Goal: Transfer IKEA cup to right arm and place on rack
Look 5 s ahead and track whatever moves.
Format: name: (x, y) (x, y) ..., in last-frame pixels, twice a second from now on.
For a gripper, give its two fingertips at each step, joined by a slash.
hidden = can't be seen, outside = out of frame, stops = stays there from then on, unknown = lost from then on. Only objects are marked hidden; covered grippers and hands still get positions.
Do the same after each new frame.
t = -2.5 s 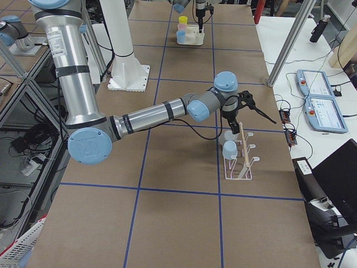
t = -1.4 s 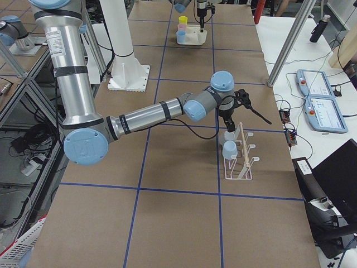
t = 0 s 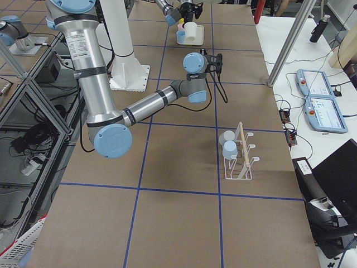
white cup: (191, 30) (183, 27) (178, 24) (179, 24) (180, 24) (179, 24) (179, 24) (180, 25) (182, 27) (184, 29) hidden
robot's left gripper: (188, 32)/(188, 32) (178, 29)/(178, 29) (175, 31)/(176, 31) (178, 29)/(178, 29) (178, 30)/(178, 29) (178, 30)/(178, 29) (177, 30)/(177, 30) (177, 30)/(177, 29) (176, 31)/(178, 27) (183, 31)/(188, 18) (203, 23)/(208, 13)
robot's right gripper: (206, 55)/(205, 72) (195, 37)/(194, 53) (185, 25)/(184, 40) (183, 24)/(182, 38) (182, 22)/(180, 36) (181, 21)/(179, 36) (181, 22)/(179, 36) (180, 22)/(179, 35) (180, 23)/(179, 34) (186, 28)/(186, 39) (201, 52)/(202, 63)

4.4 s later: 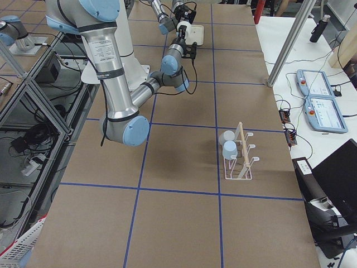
white cup: (184, 29) hidden hidden hidden (225, 146) (226, 151) (229, 155) (231, 155) (231, 156) (230, 158) (230, 159)
robot's left gripper: (181, 31)/(186, 19) (201, 24)/(206, 14) (214, 15)/(217, 9) (217, 9)/(219, 7) (218, 3)/(219, 4) (215, 3)/(215, 5) stops
robot's right gripper: (185, 27)/(184, 37) (199, 49)/(200, 60) (214, 74)/(216, 86) (225, 103)/(229, 115) (223, 131)/(230, 143) (227, 145)/(233, 156) (228, 146)/(234, 158) (231, 146)/(238, 157) (231, 147)/(238, 159) stops

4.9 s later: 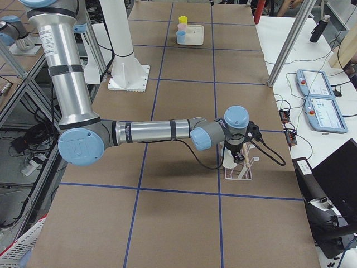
yellow cup: (183, 22) (183, 22) (183, 22) (183, 22) (183, 22) (183, 22) (184, 21) (185, 20) (193, 17) (206, 13) (207, 23)
robot's left gripper: (213, 4)/(213, 6) (211, 5)/(212, 7) (205, 9)/(204, 12) (193, 9)/(192, 12) (187, 10)/(186, 14) (184, 14)/(184, 18) (183, 17)/(183, 20) (183, 19)/(183, 19) (193, 13)/(193, 13) (206, 11)/(206, 11) (209, 20)/(209, 20)
robot's right gripper: (229, 149)/(236, 160) (230, 145)/(239, 160) (231, 144)/(240, 159) (231, 137)/(240, 152) (225, 133)/(233, 149) (221, 133)/(228, 149) (219, 132)/(225, 148) (219, 131)/(226, 147) (218, 127)/(226, 143) (215, 111)/(219, 128) (212, 97)/(215, 113)

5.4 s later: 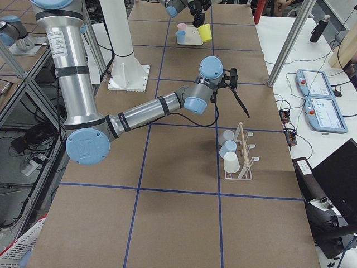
yellow cup: (205, 32) (199, 30) (193, 28) (188, 25) (184, 23) (181, 21) stops
robot's left gripper: (203, 33)/(203, 33) (192, 36)/(192, 36) (189, 33)/(190, 32) (188, 32)/(188, 31) (182, 29)/(182, 29) (178, 27)/(179, 27) (177, 26)/(177, 26) (176, 26)/(177, 26) (176, 26)/(177, 26) (177, 27)/(177, 26) (175, 30)/(181, 19)
robot's right gripper: (213, 81)/(214, 98) (207, 64)/(207, 81) (198, 44)/(198, 61) (190, 31)/(189, 47) (189, 22)/(187, 37) (188, 19)/(186, 35) (186, 18)/(184, 33) (185, 18)/(183, 32) stops

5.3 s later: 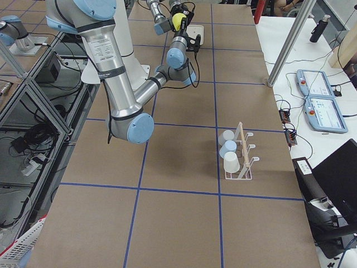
yellow cup: (180, 21) (199, 35) (218, 48) (233, 66) (244, 89) (254, 112) (254, 118) (254, 125) (253, 130) (251, 131) (250, 133)
robot's left gripper: (178, 30)/(185, 16) (197, 28)/(203, 15) (208, 25)/(214, 15) (214, 21)/(217, 15) (215, 18)/(218, 14) (215, 17)/(217, 15) (215, 15)/(216, 15) (213, 14)/(214, 14) (213, 13)/(214, 14) (212, 13)/(214, 13) (211, 9)/(212, 11)
robot's right gripper: (186, 20)/(185, 30) (203, 27)/(202, 38) (223, 43)/(223, 55) (237, 62)/(239, 73) (251, 83)/(254, 93) (259, 104)/(261, 114) (260, 117)/(263, 127) (262, 120)/(265, 131) (257, 124)/(260, 134) (254, 126)/(256, 136) (254, 124)/(257, 136)

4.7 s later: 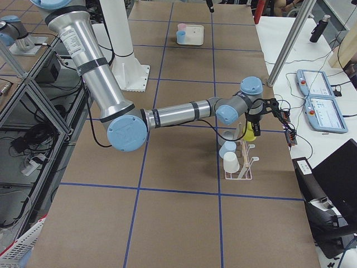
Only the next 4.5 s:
yellow cup: (250, 132) (250, 134) (251, 137) stops
pink cup: (182, 29) (182, 29) (182, 29) (182, 29) (182, 29) (185, 26) (188, 22) (191, 18) (196, 19) (200, 21)
robot's left gripper: (212, 12)/(213, 13) (209, 8)/(209, 10) (198, 7)/(198, 10) (190, 14)/(190, 18) (186, 19)/(185, 24) (183, 24)/(183, 27) (182, 25)/(182, 25) (189, 14)/(189, 15) (199, 14)/(199, 14) (197, 22)/(197, 22)
robot's right gripper: (254, 125)/(256, 135) (253, 121)/(257, 135) (247, 117)/(250, 133) (226, 114)/(227, 131) (219, 115)/(220, 132) (219, 115)/(219, 132) (219, 115)/(219, 131) (218, 108)/(219, 125) (210, 85)/(211, 102) (202, 60)/(202, 78)

